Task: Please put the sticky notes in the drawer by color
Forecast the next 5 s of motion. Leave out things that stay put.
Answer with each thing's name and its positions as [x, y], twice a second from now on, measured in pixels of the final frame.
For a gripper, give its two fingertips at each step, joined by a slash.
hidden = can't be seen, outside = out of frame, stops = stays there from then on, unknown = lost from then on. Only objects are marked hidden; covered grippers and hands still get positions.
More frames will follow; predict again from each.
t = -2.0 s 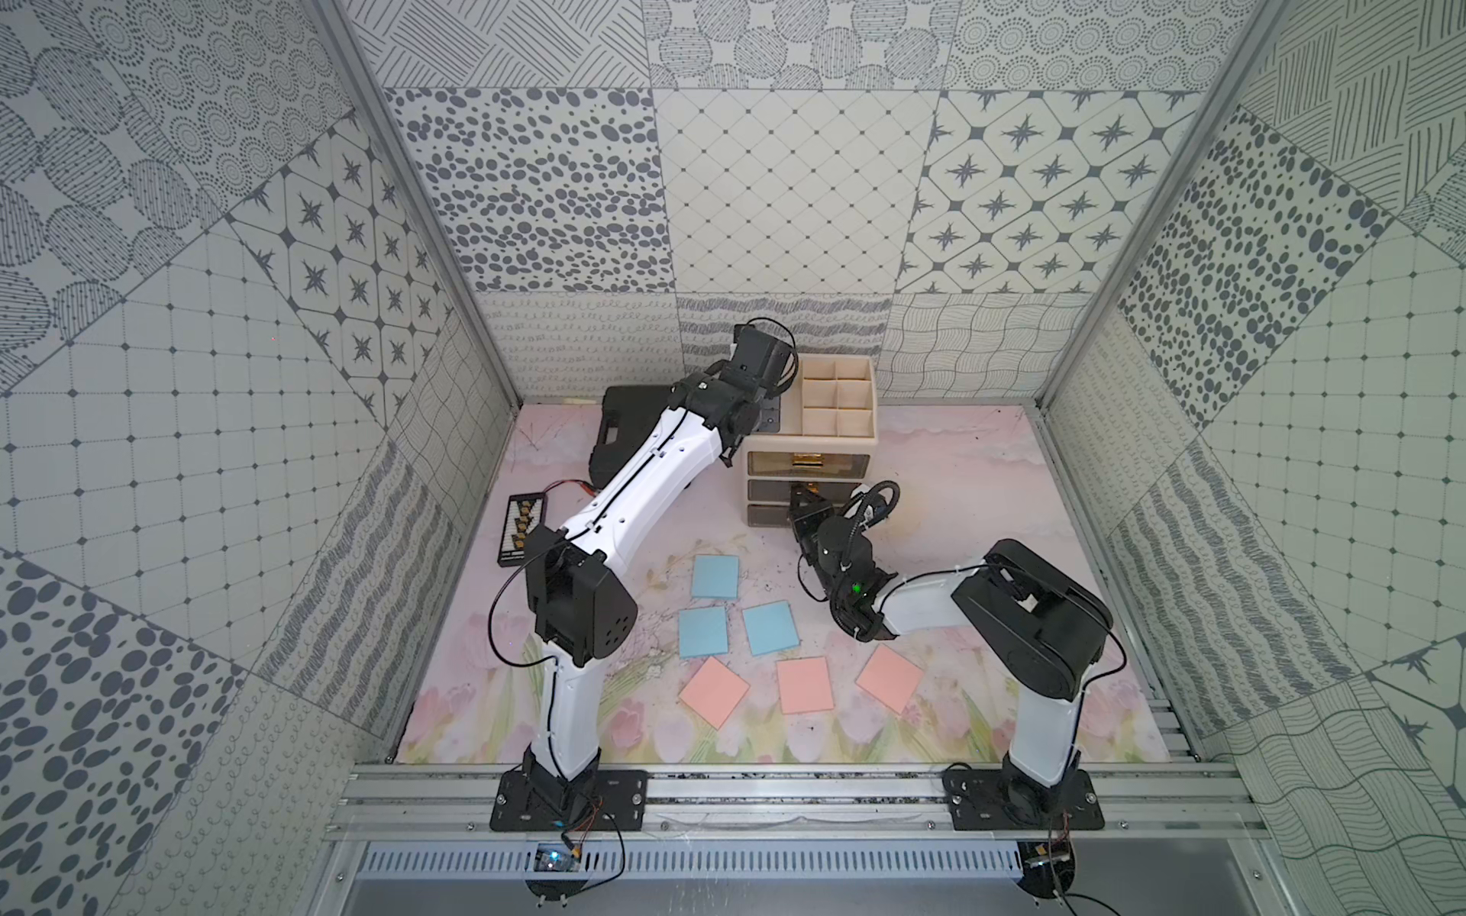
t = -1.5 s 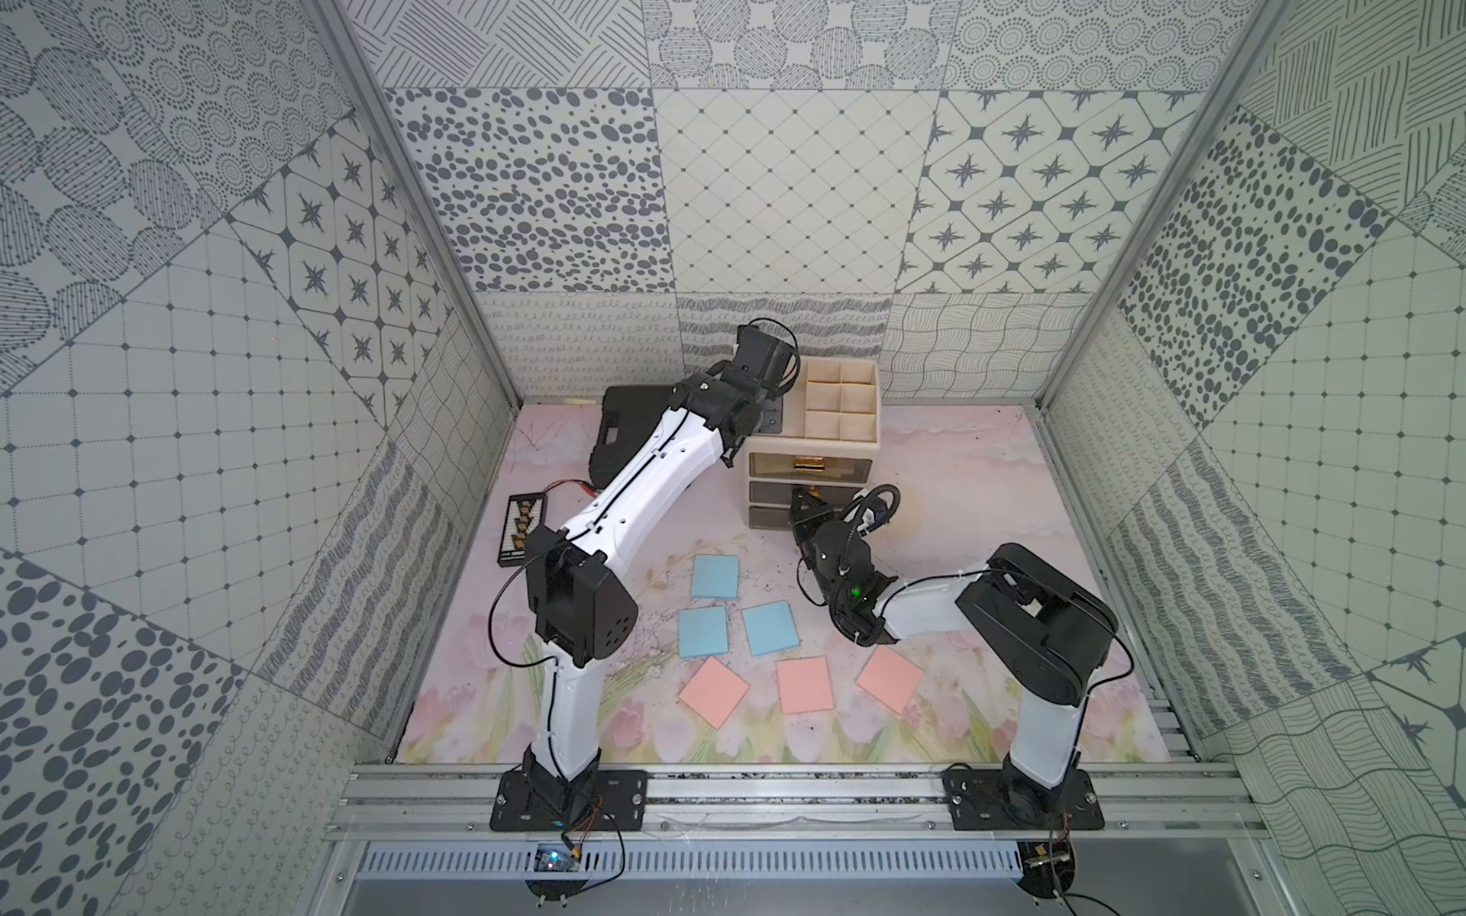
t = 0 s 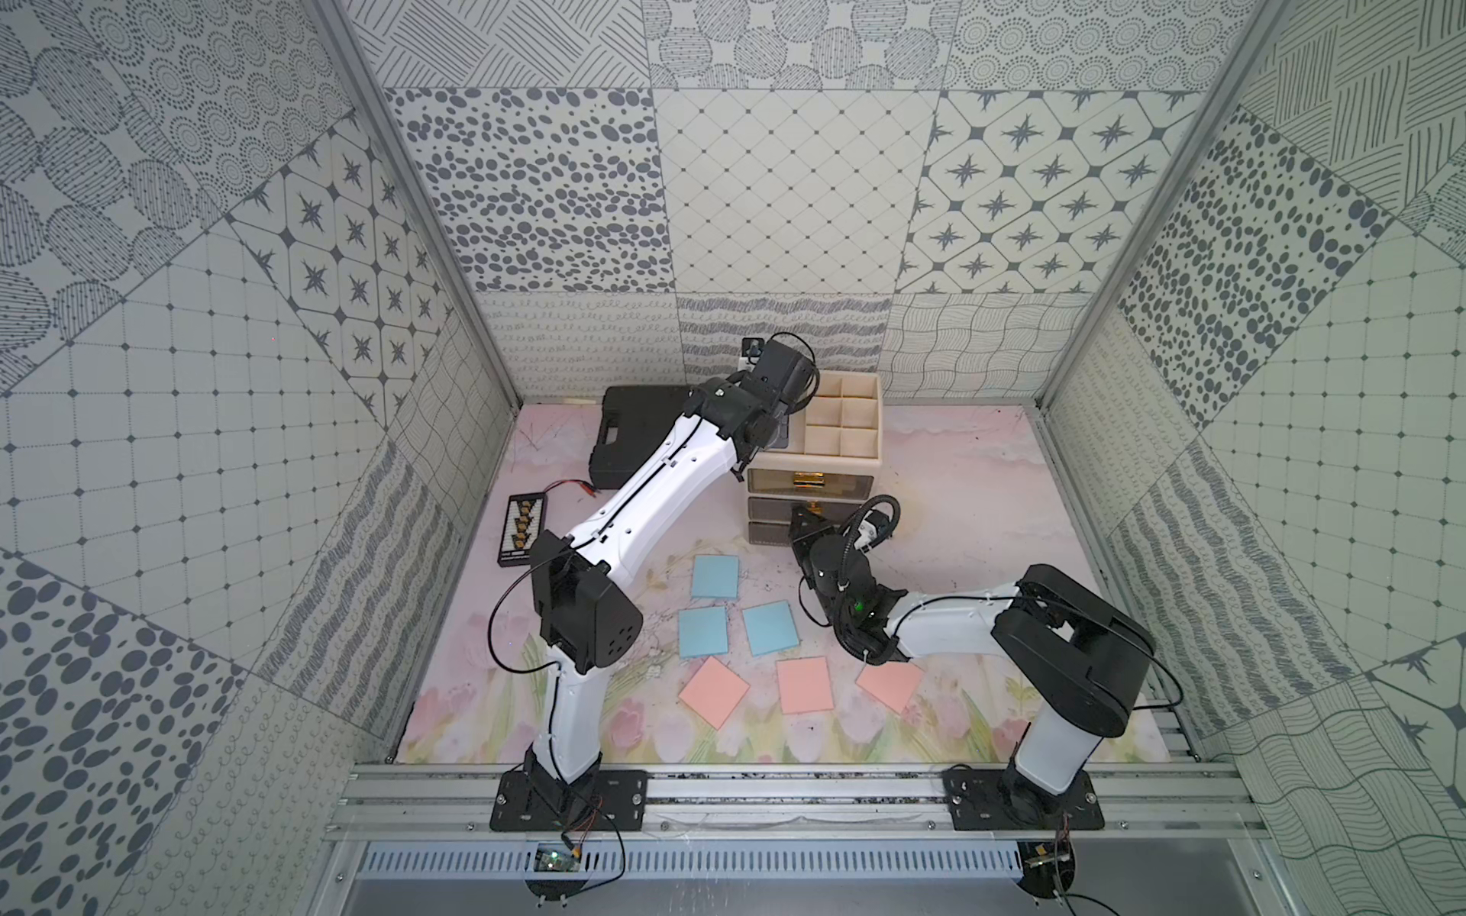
robot's left gripper: [746, 421]/[751, 421] [742, 422]/[747, 422] [735, 425]/[740, 425] [724, 418]/[750, 418] [743, 391]/[772, 392] [759, 409]/[788, 412] [768, 410]/[796, 411] [785, 410]/[793, 410] stops

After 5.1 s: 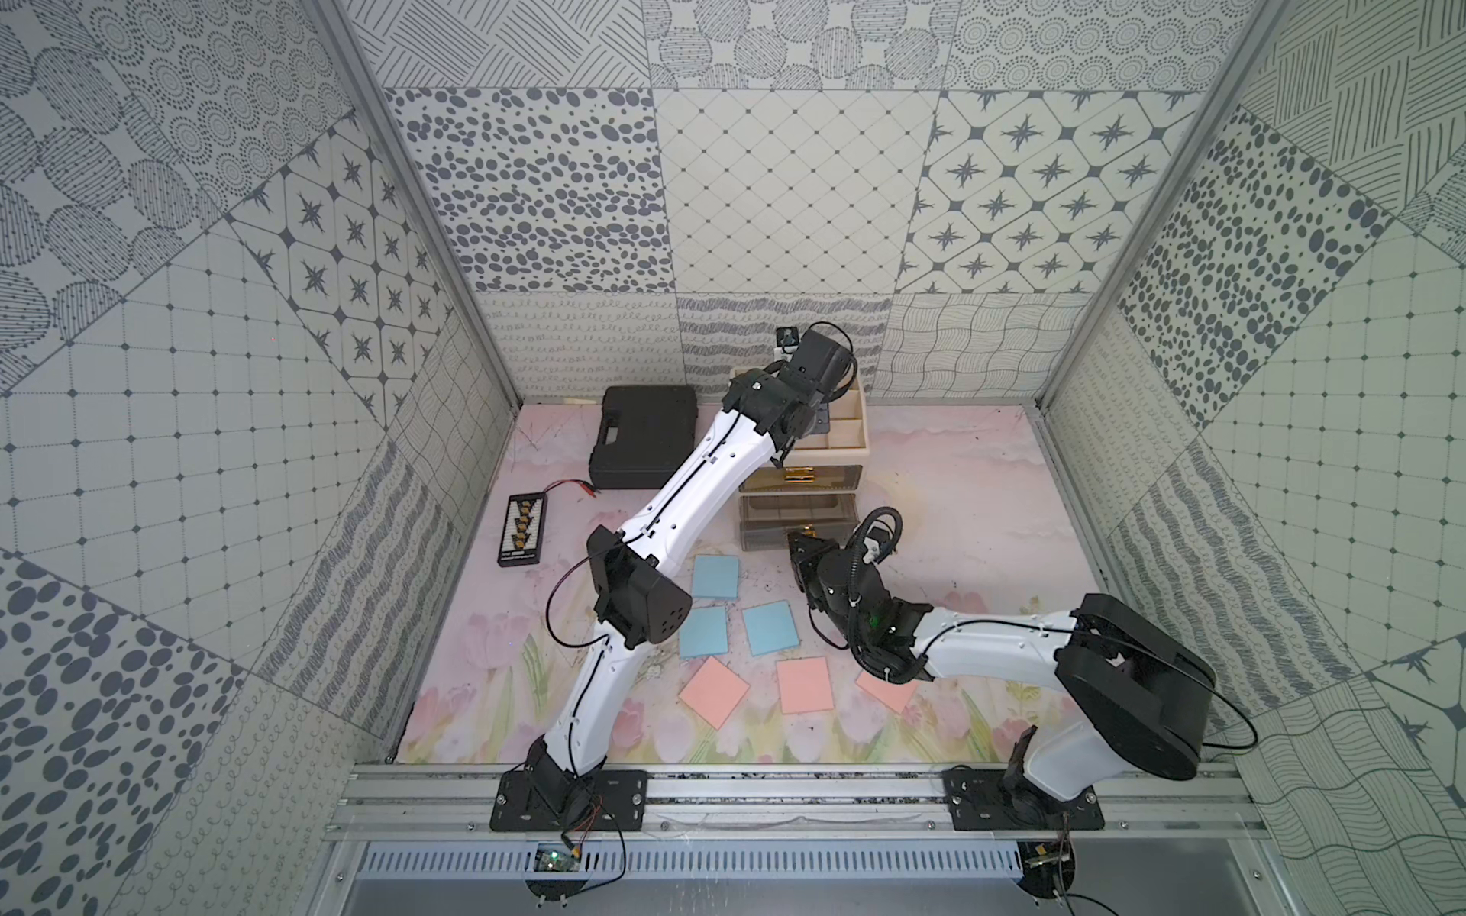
robot's left gripper: [791, 409]/[793, 408] [790, 408]/[793, 408] [787, 404]/[789, 404] [788, 405]/[791, 404] [788, 402]/[791, 402] [788, 401]/[790, 401] [780, 399]/[796, 399] [776, 393]/[805, 393] [728, 377]/[767, 375] [657, 453]/[697, 448] [665, 482]/[702, 475]
robot's right gripper: [790, 537]/[792, 542] [797, 549]/[799, 554] [789, 544]/[790, 549] [788, 540]/[790, 546] [780, 534]/[781, 539] [783, 530]/[785, 535] [787, 506]/[795, 527] [795, 500]/[802, 525] [884, 476]/[902, 498] [902, 574]/[938, 594] [864, 661]/[923, 682]

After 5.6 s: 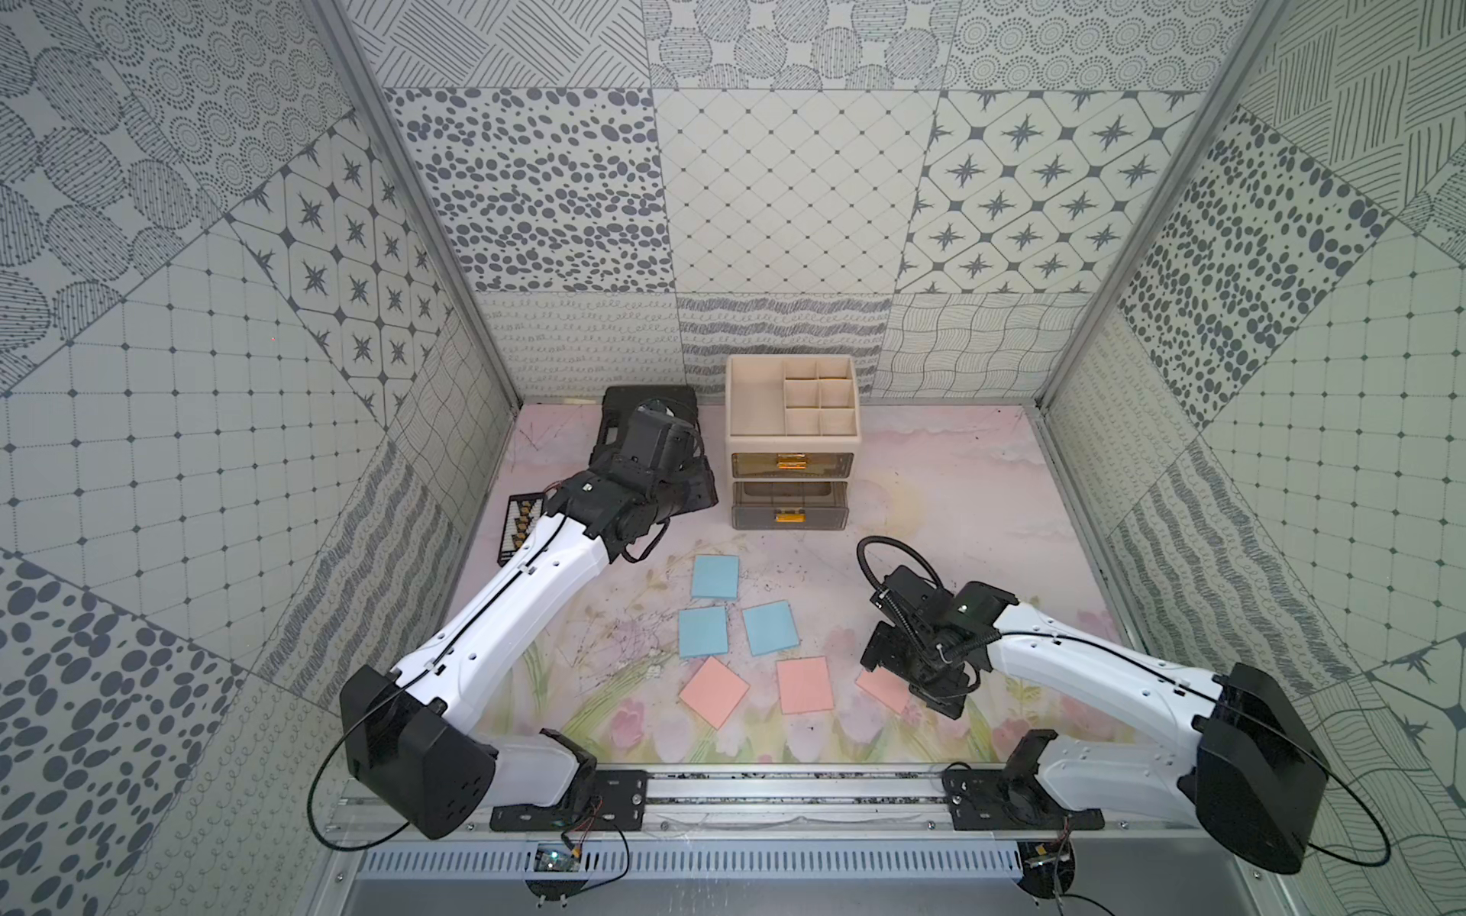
pink sticky note pad: [889, 676] [889, 676] [889, 678] [894, 679] [900, 671] hidden hidden hidden hidden [802, 502] [802, 502]
robot's right gripper: [870, 668]/[927, 703] [856, 665]/[911, 698] [858, 672]/[913, 706] [870, 680]/[911, 705] [873, 668]/[907, 687] [843, 586]/[877, 601] [818, 511]/[851, 522] [796, 471]/[831, 476] [799, 475]/[834, 476] stops

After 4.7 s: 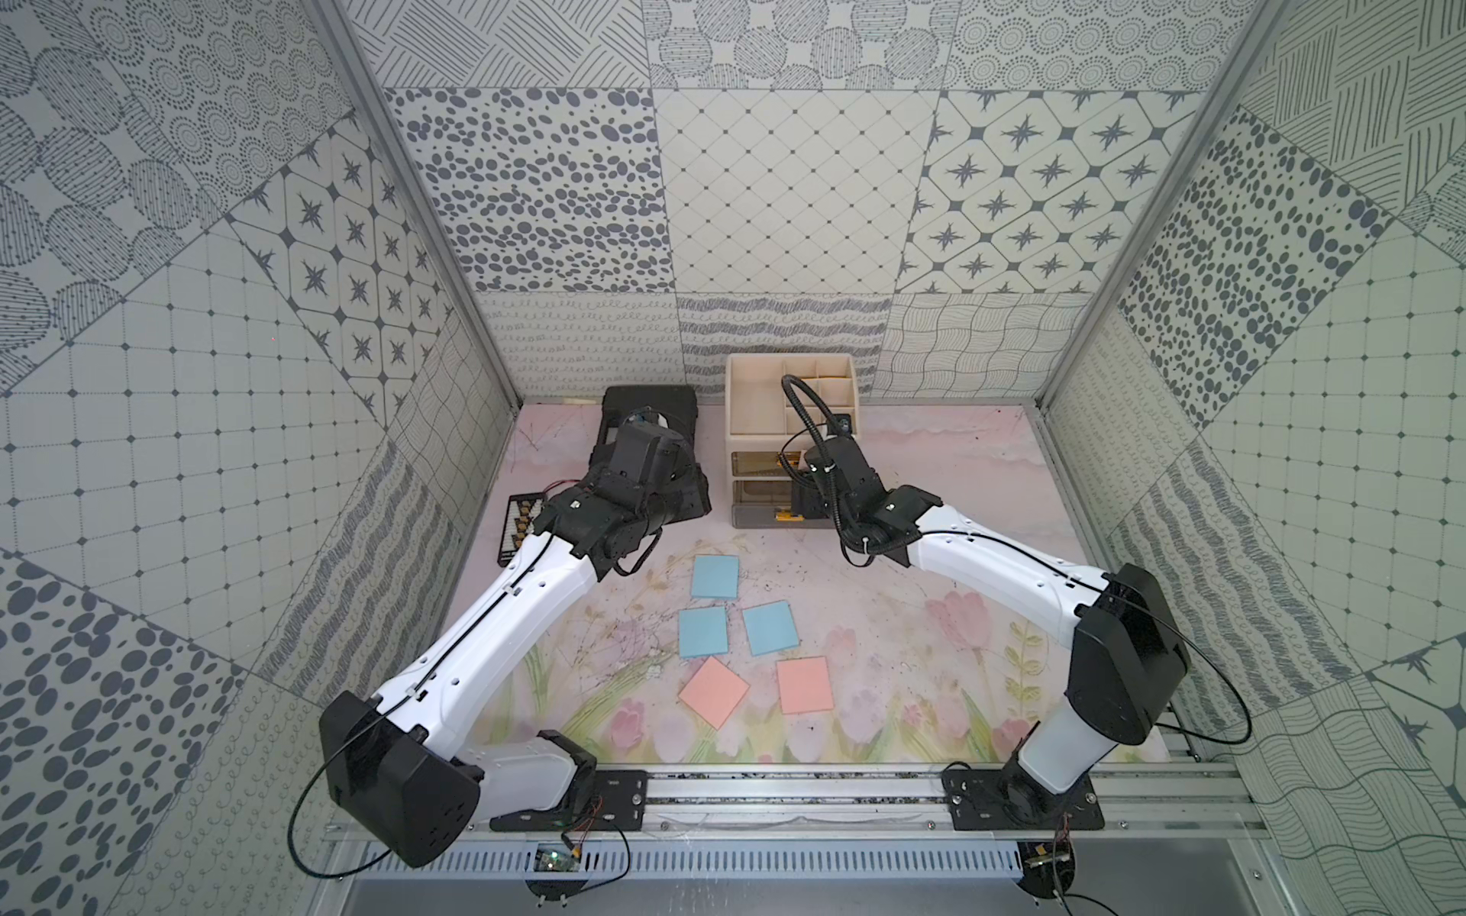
robot's left gripper: [669, 489]/[705, 481] [669, 491]/[705, 483] [662, 494]/[698, 486] [650, 502]/[687, 493] [646, 509]/[683, 500] stops
robot's right gripper: [798, 479]/[845, 478] [796, 476]/[846, 475] [802, 482]/[852, 487] [769, 642]/[829, 633] [772, 703]/[831, 690] [777, 697]/[835, 686] [774, 695]/[832, 685] [783, 695]/[830, 687] [787, 689]/[827, 682] [782, 623]/[823, 618] [782, 522]/[824, 517]

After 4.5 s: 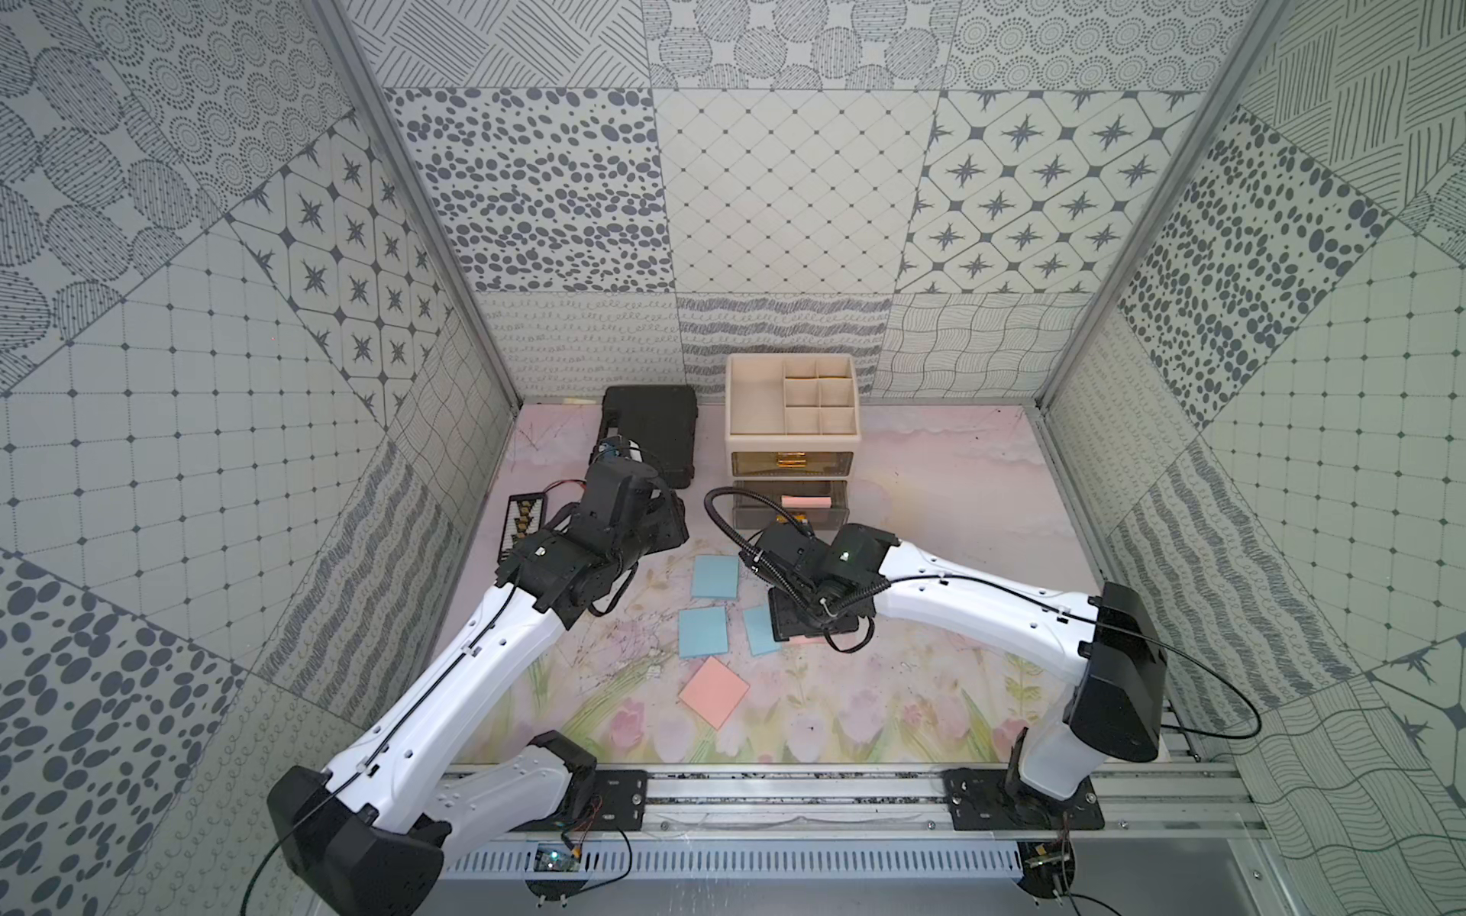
robot's right gripper: [782, 623]/[823, 618] [782, 522]/[824, 517] [754, 476]/[795, 469] [755, 490]/[795, 483] [755, 480]/[795, 472] [743, 480]/[794, 469] [750, 472]/[805, 461] [750, 463]/[801, 453] [732, 475]/[784, 467] stops

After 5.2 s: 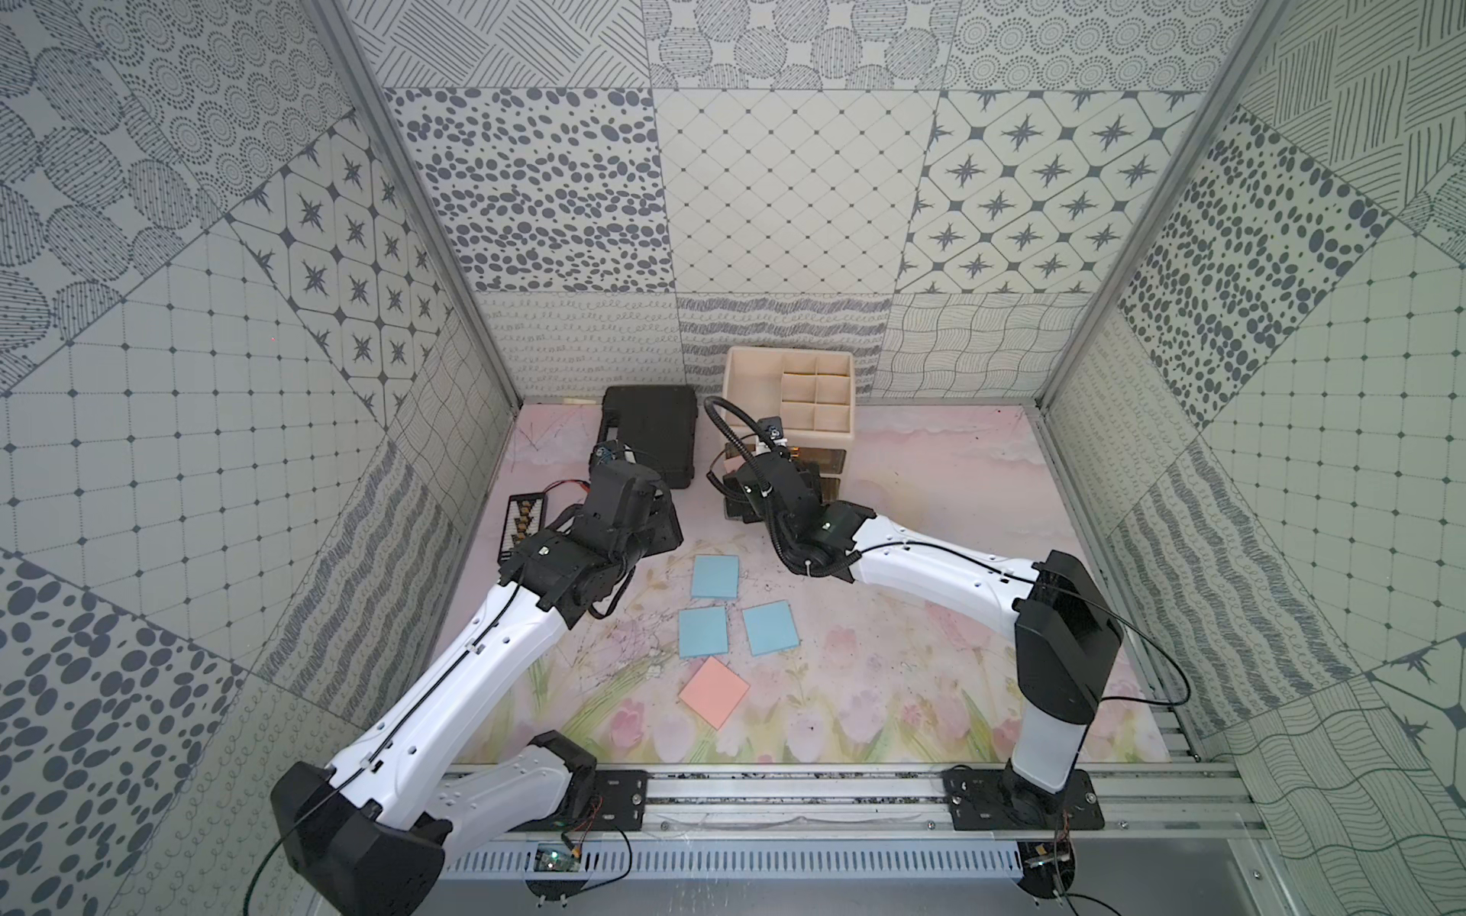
pink sticky note pad: [754, 474] [754, 474] [754, 471] [755, 474] [756, 475] [757, 473] [753, 473] [771, 466] [784, 460] [777, 462] [775, 475]
robot's right gripper: [734, 474]/[791, 464] [721, 477]/[779, 468] [712, 482]/[769, 472] [733, 482]/[760, 476] [743, 462]/[770, 455] [737, 472]/[777, 460] [760, 463]/[786, 455] [801, 461]/[818, 459] [784, 476]/[813, 470] [774, 463]/[800, 457] [789, 461]/[811, 457]

